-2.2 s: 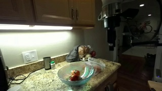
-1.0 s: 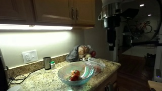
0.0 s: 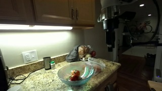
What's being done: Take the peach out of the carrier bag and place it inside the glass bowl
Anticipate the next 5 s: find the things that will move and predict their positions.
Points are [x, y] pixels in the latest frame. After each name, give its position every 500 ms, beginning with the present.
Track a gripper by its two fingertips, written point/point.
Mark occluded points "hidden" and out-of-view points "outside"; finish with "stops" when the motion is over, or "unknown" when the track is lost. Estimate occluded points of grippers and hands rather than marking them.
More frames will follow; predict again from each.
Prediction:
gripper: [113, 48]/[111, 51] [111, 47]/[107, 50] [110, 47]/[106, 50] [112, 49]/[107, 52] [112, 49]/[106, 52] [111, 49]/[105, 52] [109, 50]/[103, 53] [111, 52]/[104, 54] [110, 52]/[103, 54] [107, 53]/[100, 56] [103, 54]/[96, 55]

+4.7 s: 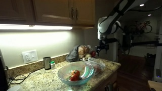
gripper: [105, 54]/[99, 56] [102, 54]/[95, 55] [102, 54]/[95, 56] [101, 56]/[94, 58] [102, 56]/[94, 57] [101, 57]/[94, 59] [100, 59]/[94, 61] [98, 61]/[96, 62] [96, 62]/[96, 62] [96, 63]/[95, 63] [94, 62]/[93, 62]

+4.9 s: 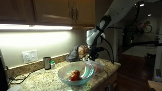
gripper: [94, 62]/[94, 62] [93, 62]/[92, 63] [93, 64]/[93, 65] [92, 64]/[91, 64] [90, 63]/[90, 63] [90, 63]/[90, 63] [90, 63]/[90, 63] [90, 63]/[90, 63] [92, 63]/[88, 64] [93, 63]/[86, 64] [93, 64]/[86, 64]

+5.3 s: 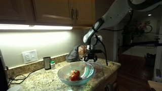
gripper: [94, 64]/[87, 65] [95, 65]/[87, 65] [94, 64]/[87, 64] [94, 64]/[87, 65] [92, 64]/[88, 64] [92, 64]/[88, 64] [92, 64]/[88, 64] [92, 63]/[89, 64] [92, 63]/[88, 63] [93, 62]/[89, 63] [94, 62]/[91, 62]

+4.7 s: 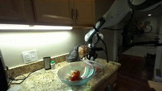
dark red peach: [94, 66] [95, 65] [96, 64] [96, 63] [96, 62] [95, 60] [94, 58] [93, 58] [92, 57] [92, 57] [92, 58]
gripper: [94, 62]/[90, 63] [95, 62]/[91, 62] [96, 61]/[92, 62] [97, 61]/[93, 62] [97, 60]/[94, 60] [97, 58]/[93, 58] [95, 55]/[92, 55] [94, 53]/[90, 53] [94, 54]/[90, 54] [93, 56]/[90, 55] [92, 56]/[90, 56]

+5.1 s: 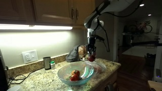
dark red peach: [92, 58] [91, 59] [89, 60] [87, 60] [88, 63] [88, 63] [87, 63] [85, 64] [84, 66] [84, 68] [83, 75]
gripper: [92, 56]/[89, 56] [92, 57]/[89, 56] [90, 58]/[87, 57] [88, 58]/[85, 58] [89, 61]/[86, 61] [88, 61]/[86, 61] [87, 61]/[84, 61] [86, 62]/[83, 62] [85, 63]/[82, 63] [85, 64]/[82, 64] [85, 63]/[80, 63]

